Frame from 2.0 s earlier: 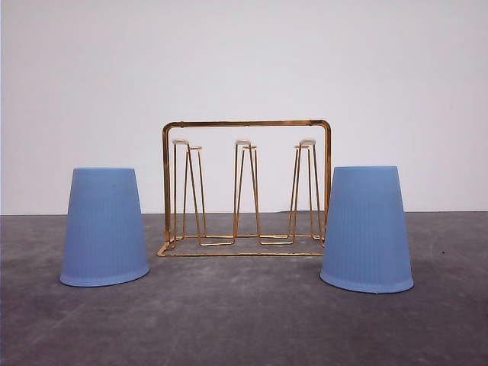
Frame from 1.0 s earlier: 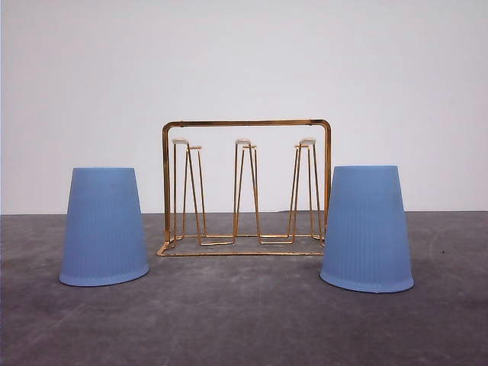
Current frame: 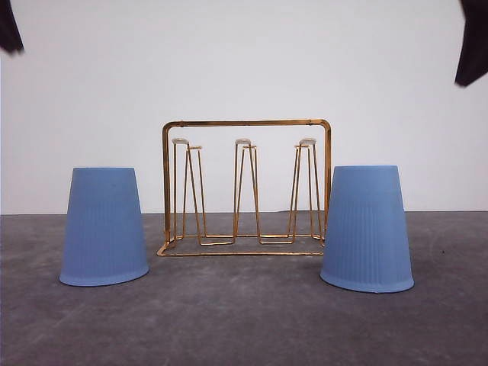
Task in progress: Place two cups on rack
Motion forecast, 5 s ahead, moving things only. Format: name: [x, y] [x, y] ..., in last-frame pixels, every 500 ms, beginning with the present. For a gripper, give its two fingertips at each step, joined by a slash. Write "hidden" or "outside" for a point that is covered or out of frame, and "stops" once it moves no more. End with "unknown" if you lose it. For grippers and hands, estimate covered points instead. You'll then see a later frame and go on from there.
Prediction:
blue ribbed cup: [104, 227] [104, 227] [104, 227] [104, 227] [109, 196] [119, 118] [147, 63] [171, 128] [176, 165] [177, 174] [177, 181]
robot's left gripper: [19, 46]/[21, 45] [35, 89]/[42, 87] [34, 97]/[78, 81] [103, 177]/[147, 166] [108, 206]/[135, 202] [115, 128]/[140, 122] [148, 22]/[170, 13] [179, 118]/[201, 112] [177, 142]/[205, 135] [173, 126]/[203, 119] [99, 36]/[132, 26]
robot's right gripper: [453, 82]/[453, 82] [429, 108]/[432, 109] [407, 104]/[456, 116] [406, 104]/[455, 116] [406, 104]/[455, 116] [406, 104]/[455, 116] [406, 104]/[455, 116] [406, 104]/[455, 116] [406, 104]/[455, 116] [381, 98]/[427, 116] [314, 154]/[357, 169]

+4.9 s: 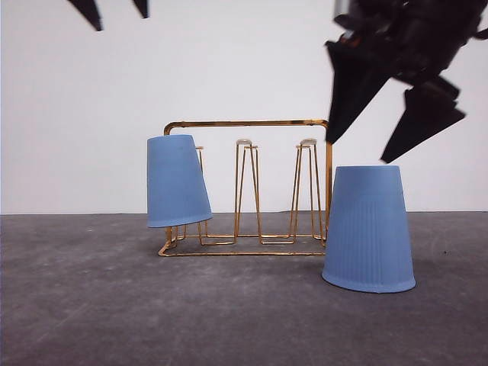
blue ribbed cup: [367, 230] [367, 230] [366, 211] [349, 137] [320, 97] [309, 156] [303, 181] stops
robot's left gripper: [113, 29]/[145, 18] [53, 91]/[89, 84] outside/[34, 170] outside/[39, 169] outside/[39, 169] outside/[40, 169] outside/[44, 167] outside/[11, 163] outside/[16, 161] outside outside
robot's right gripper: [325, 146]/[368, 162] [315, 196]/[355, 205] [330, 206]/[352, 211] [307, 95]/[327, 103] [291, 58]/[311, 64] [274, 128]/[306, 135] [288, 123]/[320, 130] [400, 88]/[439, 92] [482, 112]/outside outside [485, 99]/[486, 99]

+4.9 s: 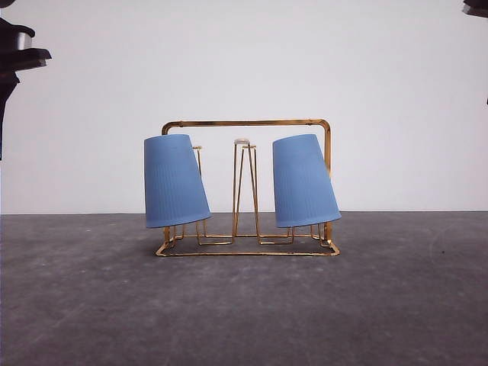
robot's right gripper: outside [474, 84]/[475, 84] [461, 59]/[462, 59] [453, 33]/[454, 34] [451, 26]/[452, 26] [457, 23]/[459, 23] outside outside outside stops

